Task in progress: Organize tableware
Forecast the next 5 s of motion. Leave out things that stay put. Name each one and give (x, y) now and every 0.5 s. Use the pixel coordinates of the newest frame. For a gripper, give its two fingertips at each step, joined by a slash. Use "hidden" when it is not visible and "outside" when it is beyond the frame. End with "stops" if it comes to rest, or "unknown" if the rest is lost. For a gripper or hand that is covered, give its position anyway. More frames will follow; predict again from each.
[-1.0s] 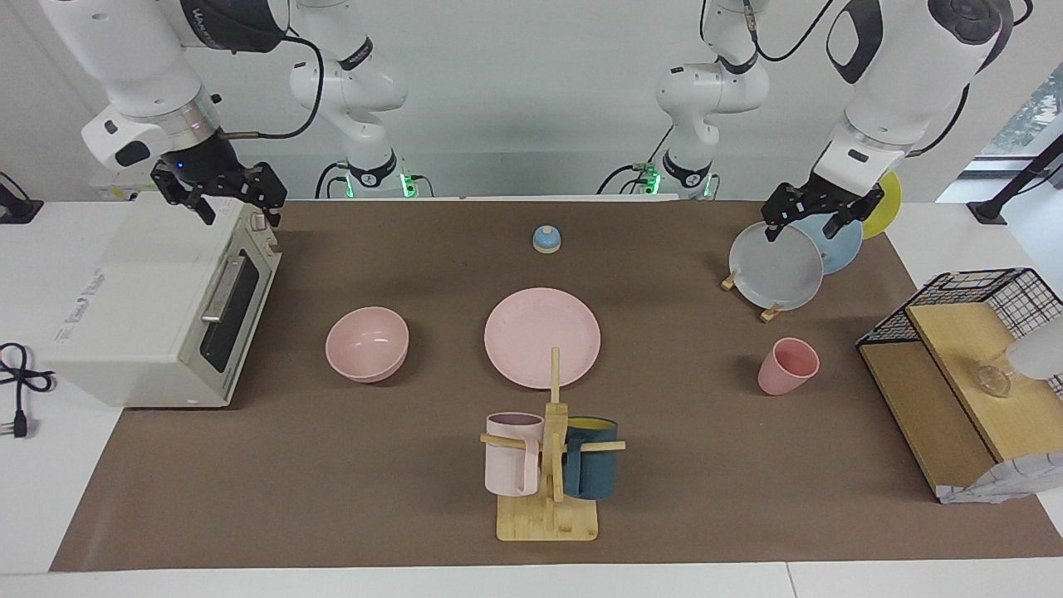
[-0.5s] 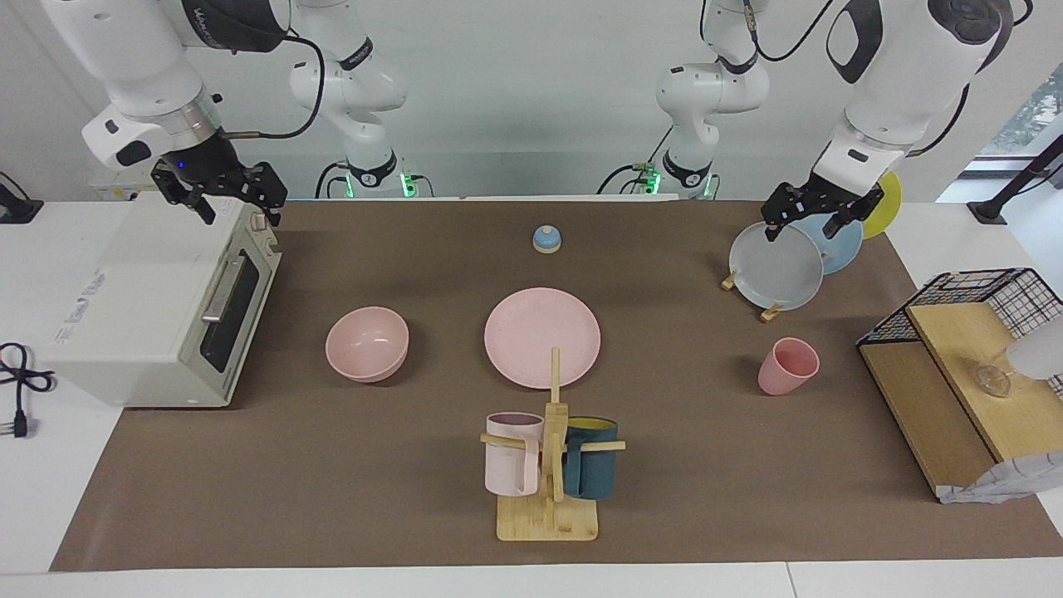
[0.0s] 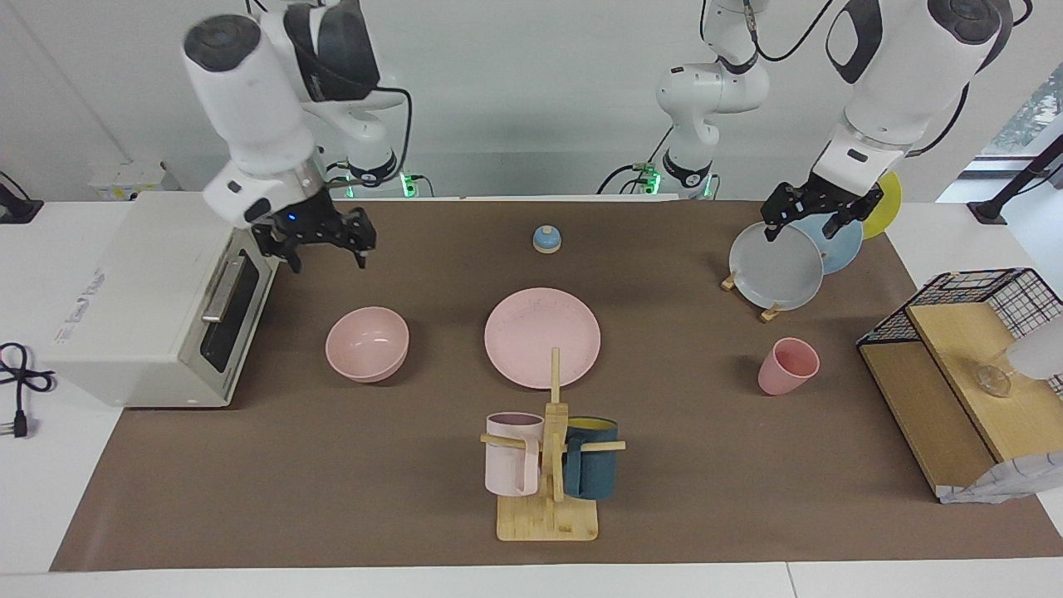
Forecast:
pink bowl: (367, 344) (367, 344) (367, 344) (409, 336) (459, 327) (510, 317) (530, 320) (541, 324) stops
pink cup: (787, 365) (787, 365) (787, 365) (787, 365) (787, 365) (787, 365) (787, 365) (789, 366) (795, 367) (764, 333) (647, 299)
robot's left gripper: (772, 238)/(825, 235) (772, 238)/(825, 235) (772, 238)/(826, 236) (774, 249)/(827, 247) (760, 319)/(809, 315) (757, 341)/(805, 337) (751, 364)/(797, 359) (752, 370)/(780, 367) (771, 371)/(774, 370) (761, 331)/(763, 331) (610, 291)/(613, 291)
robot's right gripper: (298, 267)/(358, 263) (383, 344)/(434, 340) (390, 340)/(432, 336) (400, 339)/(413, 338) (418, 334)/(420, 334) (545, 315)/(546, 315) (573, 324)/(575, 324) (574, 325)/(579, 325) (547, 314)/(576, 315) (382, 264)/(441, 268) (297, 255)/(353, 262)

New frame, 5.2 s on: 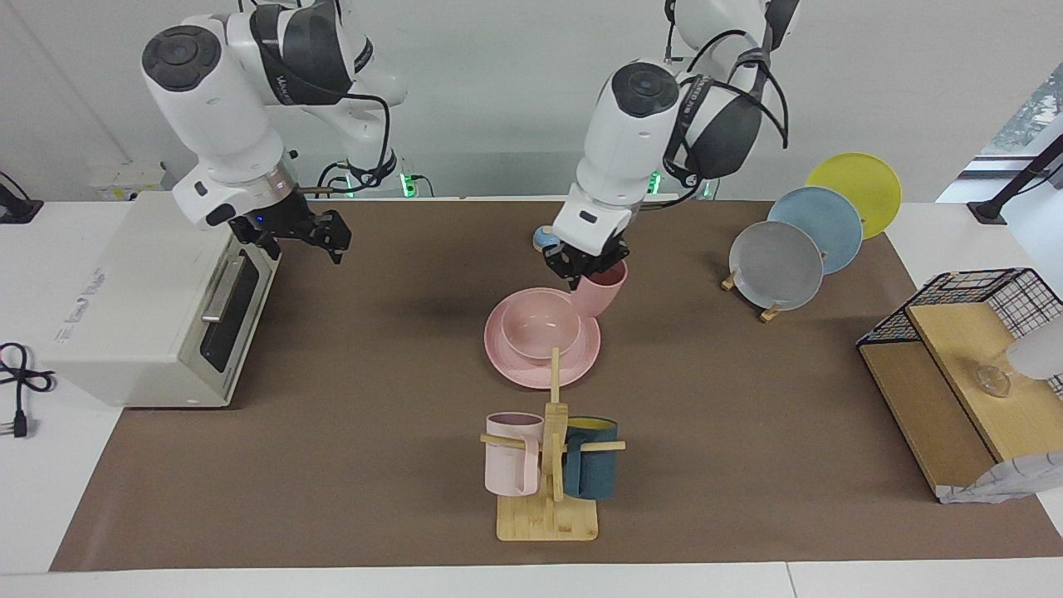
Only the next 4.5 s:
pink cup: (600, 289) (557, 310) (547, 317) stops
robot's left gripper: (570, 288)/(572, 287) (529, 314)/(531, 313) (523, 322)/(525, 321) (525, 329)/(527, 329) (520, 334)/(530, 332) (518, 329)/(563, 318) (655, 289)/(706, 280) (764, 264)/(817, 262) (760, 241)/(813, 239) (763, 222)/(819, 222)
robot's right gripper: (277, 255)/(334, 259) (244, 256)/(302, 256) (237, 255)/(294, 253) (236, 251)/(295, 249) (226, 250)/(285, 249) (218, 243)/(277, 243) (195, 233)/(255, 235) stops

